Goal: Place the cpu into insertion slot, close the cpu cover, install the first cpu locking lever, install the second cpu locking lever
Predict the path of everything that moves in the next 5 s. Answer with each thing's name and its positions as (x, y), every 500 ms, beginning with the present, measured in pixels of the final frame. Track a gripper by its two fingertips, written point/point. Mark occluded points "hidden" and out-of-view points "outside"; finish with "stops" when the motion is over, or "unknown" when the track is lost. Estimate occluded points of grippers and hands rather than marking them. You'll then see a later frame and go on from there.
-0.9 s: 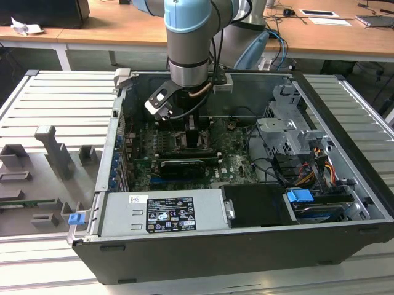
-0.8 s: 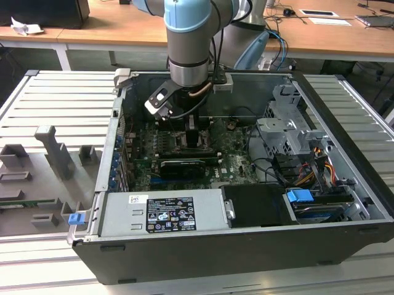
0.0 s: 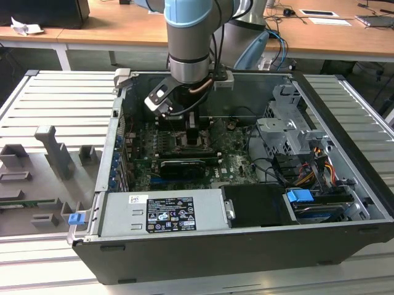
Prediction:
gripper: (192, 147)/(191, 135) (192, 143)/(192, 138) (192, 139)/(192, 139) (192, 139)/(192, 138) (193, 138)/(193, 138) (196, 137)/(196, 137) (196, 136)/(196, 135) (196, 133)/(196, 133) (196, 132)/(196, 131) (196, 131)/(196, 131) (197, 128)/(197, 128)

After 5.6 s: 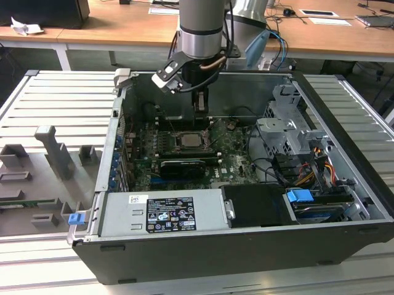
gripper: (198, 127)/(198, 127) (199, 124)/(199, 123) (199, 121)/(199, 120) (202, 120)/(202, 120) (203, 120)/(203, 119) (206, 119)/(206, 119) (207, 119)/(207, 119) (208, 119)/(208, 119) stops

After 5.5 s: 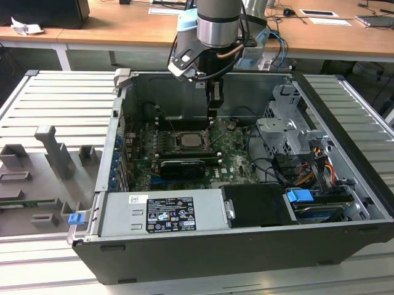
gripper: (211, 118)/(211, 118) (212, 118)/(212, 118) (212, 118)/(212, 118) (213, 118)/(213, 118) (217, 118)/(217, 118) (220, 118)/(220, 118) (221, 121)/(221, 121) (222, 121)/(222, 121) (230, 124)/(230, 124) (229, 127)/(229, 127) (227, 127)/(227, 127)

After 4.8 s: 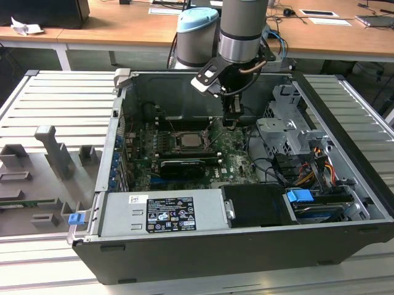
gripper: (227, 127)/(227, 127) (226, 127)/(226, 127) (225, 127)/(224, 127) (224, 127)/(224, 127) (223, 127)/(223, 127) (222, 127)/(222, 127) (221, 128)/(221, 127) stops

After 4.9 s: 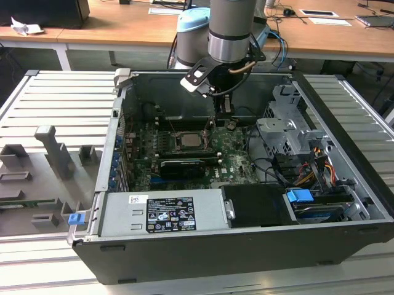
metal CPU socket cover: (209, 130) (208, 130) (207, 130) (206, 129) (205, 129) (202, 130) (195, 137) (191, 141) stops
gripper: (219, 128)/(219, 127) (218, 128)/(218, 127) (217, 128)/(217, 127) (215, 128)/(215, 127) (214, 128)/(214, 128) (211, 128)/(211, 128) (210, 128)/(209, 128) (203, 132)/(203, 132) (198, 133)/(198, 133) (192, 134)/(192, 134) (190, 134)/(190, 134)

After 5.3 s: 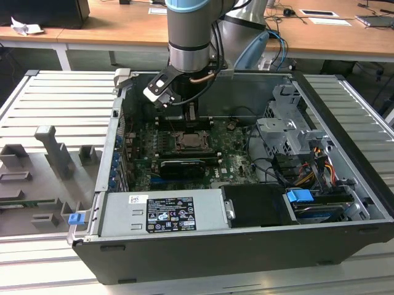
gripper: (189, 134)/(189, 134) (189, 133)/(189, 133) (189, 132)/(189, 132) (189, 131)/(189, 131) (189, 131)/(189, 131) (189, 131)/(189, 131) (189, 130)/(189, 130) (189, 129)/(189, 129) (190, 128)/(189, 128) stops

